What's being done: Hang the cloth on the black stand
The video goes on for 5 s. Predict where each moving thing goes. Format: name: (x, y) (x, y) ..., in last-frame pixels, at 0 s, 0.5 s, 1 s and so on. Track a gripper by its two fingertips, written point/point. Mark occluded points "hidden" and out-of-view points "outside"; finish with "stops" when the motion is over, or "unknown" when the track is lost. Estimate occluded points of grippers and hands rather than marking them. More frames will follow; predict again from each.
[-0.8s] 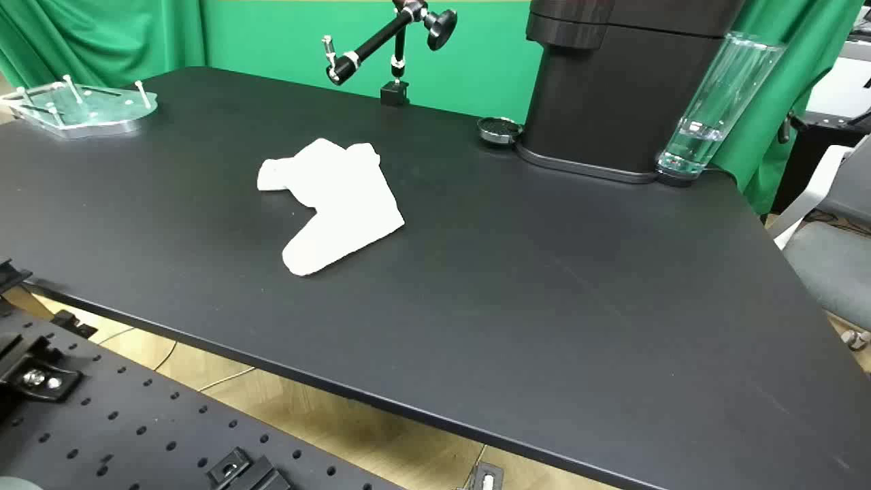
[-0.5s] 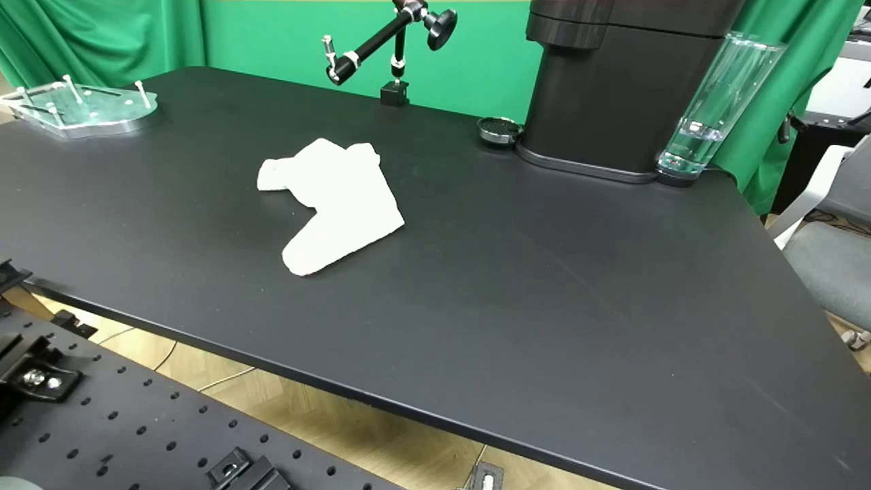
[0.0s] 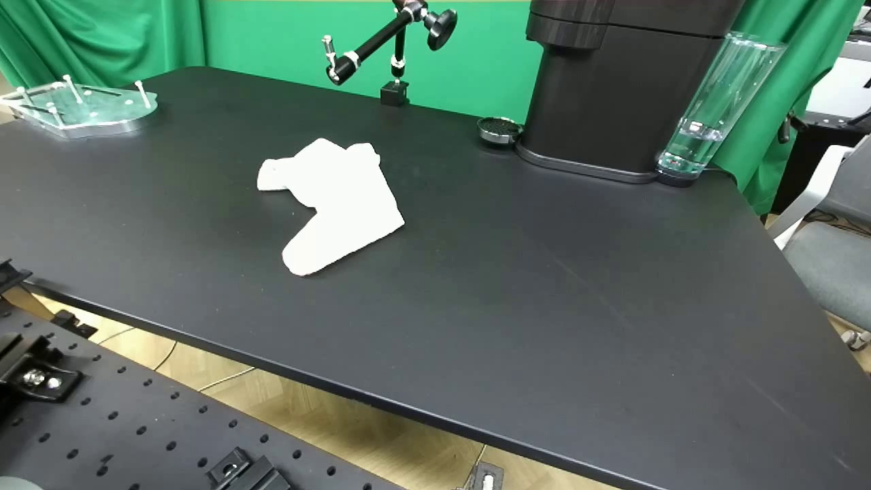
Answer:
white cloth: (336, 203) (336, 203) (336, 203) (336, 203) (336, 203) (336, 203) (336, 203) (336, 203) (338, 201) (338, 198) (335, 184)
black two-finger gripper: outside outside outside outside (305, 87)/(402, 82) (326, 125)/(416, 122) (335, 155)/(418, 148) (346, 184)/(419, 178) (363, 195)/(412, 191) (376, 195)/(397, 192) (374, 191)/(381, 186)

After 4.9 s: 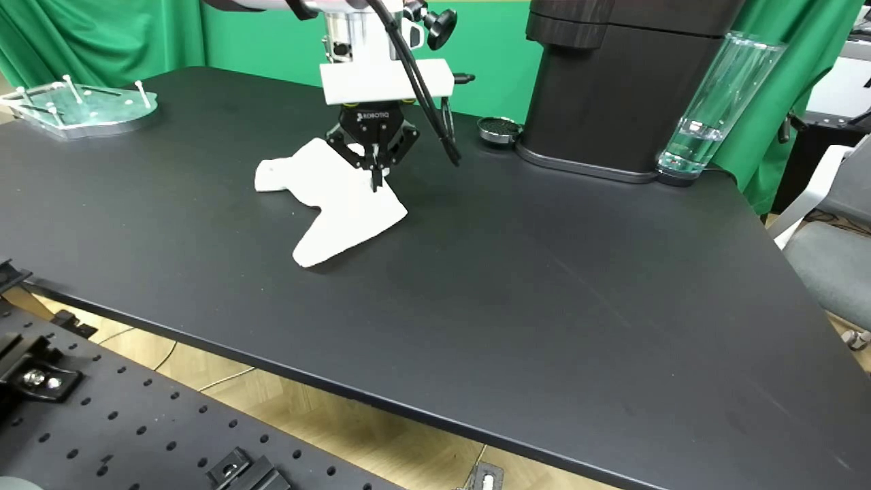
white cloth: (338, 196) (329, 151) (320, 107) (316, 68) (331, 54) (341, 52) (345, 65) (348, 69) stops
black two-finger gripper: (374, 191)/(381, 186) outside outside outside outside outside outside (315, 8)/(328, 9) (313, 15)/(345, 18) (295, 15)/(348, 19) (286, 14)/(344, 20)

